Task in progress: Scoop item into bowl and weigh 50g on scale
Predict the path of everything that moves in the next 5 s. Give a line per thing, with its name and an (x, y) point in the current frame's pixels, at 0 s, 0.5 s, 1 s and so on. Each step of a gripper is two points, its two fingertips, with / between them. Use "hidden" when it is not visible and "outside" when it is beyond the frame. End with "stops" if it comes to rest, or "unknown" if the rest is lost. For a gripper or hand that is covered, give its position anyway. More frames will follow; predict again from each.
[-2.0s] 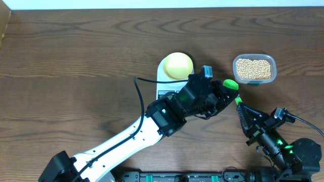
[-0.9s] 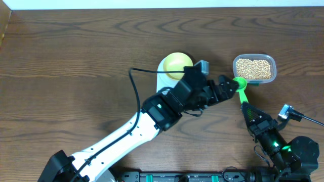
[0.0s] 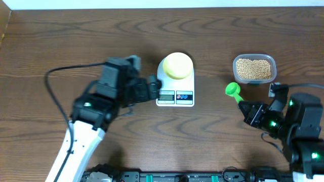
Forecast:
green plastic scoop: (234, 93) (234, 94) (234, 105) (234, 112) (239, 109) (246, 99) (254, 85) (256, 72) (260, 62) (264, 64) (263, 66)
robot's left gripper: (135, 89)/(159, 84) (104, 91)/(127, 82) (104, 94)/(127, 84) (104, 94)/(127, 84) (104, 94)/(127, 84) (104, 93)/(127, 84) (104, 92)/(127, 83) (104, 94)/(127, 85) stops
robot's right gripper: (240, 104)/(240, 104) (240, 105)/(240, 105) (239, 114)/(239, 114) (239, 121)/(239, 121) (244, 118)/(244, 118) (248, 108)/(248, 108) (257, 98)/(257, 98) (257, 82)/(257, 82) (264, 69)/(264, 69) (270, 69)/(270, 69) (269, 71)/(269, 71)

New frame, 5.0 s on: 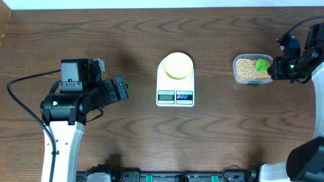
green plastic scoop: (263, 66) (259, 60) (244, 65) (239, 68) (238, 70) (236, 72) (240, 69) (243, 58) (244, 56) (246, 55) (247, 54)
robot's left gripper: (104, 94)/(128, 86) (128, 95)/(129, 95) (152, 99)/(153, 99) (162, 99)/(163, 99) (147, 101)/(148, 101) (143, 104)/(144, 104) (147, 103)/(147, 103) (161, 102)/(162, 102) (173, 102)/(174, 102) (175, 97)/(176, 97) (168, 97)/(168, 97)
robot's right gripper: (269, 71)/(269, 71) (267, 66)/(267, 66) (255, 75)/(255, 75) (239, 76)/(239, 76) (244, 70)/(244, 70) (246, 80)/(246, 80) (249, 76)/(249, 76) (251, 69)/(251, 69) (251, 64)/(251, 64) (252, 64)/(252, 64) (254, 64)/(254, 64)

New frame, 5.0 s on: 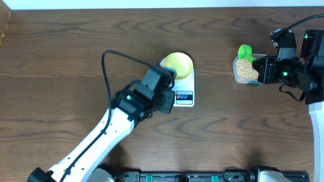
robot's left gripper: (168, 97)/(168, 97) (173, 93)/(173, 93) (175, 92)/(176, 92) (176, 94)/(177, 94) stops

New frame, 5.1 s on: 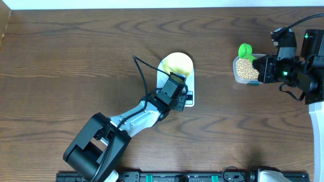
green plastic scoop: (247, 54) (247, 54) (247, 54) (247, 54) (247, 54) (247, 55) (247, 55) (247, 56) (246, 58) (246, 58) (245, 63)
robot's left gripper: (178, 95)/(179, 95) (178, 95)/(178, 95) (177, 96)/(178, 96) (177, 95)/(178, 95) (178, 95)/(178, 95) (177, 95)/(178, 95) (177, 95)/(178, 95) (177, 95)/(178, 95) (167, 89)/(168, 89) (90, 95)/(113, 90) (84, 107)/(112, 100)
robot's right gripper: (254, 63)/(254, 63) (254, 64)/(254, 64) (254, 64)/(254, 64) (254, 64)/(254, 64) (254, 64)/(254, 64) (254, 64)/(254, 64) (254, 65)/(254, 65) (254, 65)/(254, 65) (253, 67)/(253, 67) (254, 67)/(254, 67) (252, 74)/(252, 74)

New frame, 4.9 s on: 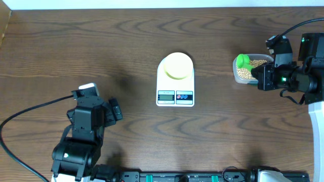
green plastic scoop: (245, 63) (246, 62) (261, 57) (269, 50) (266, 37) (270, 39) (273, 40) (275, 38) (273, 37) (269, 37) (265, 42)
robot's left gripper: (84, 107)/(112, 100) (85, 107)/(113, 100) (85, 107)/(113, 100) (85, 107)/(113, 100) (85, 107)/(113, 100) (85, 107)/(113, 100) (85, 105)/(113, 98) (113, 90)/(138, 88) (126, 86)/(149, 88) (132, 96)/(145, 94) (152, 103)/(153, 103)
robot's right gripper: (253, 72)/(253, 72) (254, 71)/(254, 71) (268, 65)/(268, 65) (275, 60)/(275, 60) (272, 50)/(272, 50) (276, 52)/(276, 52) (279, 51)/(279, 51) (280, 48)/(280, 48) (279, 49)/(279, 49) (274, 49)/(274, 49) (271, 52)/(271, 52)

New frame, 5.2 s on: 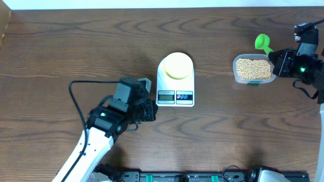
robot's left gripper: (156, 108)/(157, 108) (164, 98)/(164, 98) (175, 101)/(175, 101) (178, 95)/(179, 95) (180, 93)/(181, 93) (180, 93)/(181, 93) (178, 94)/(179, 95) stops

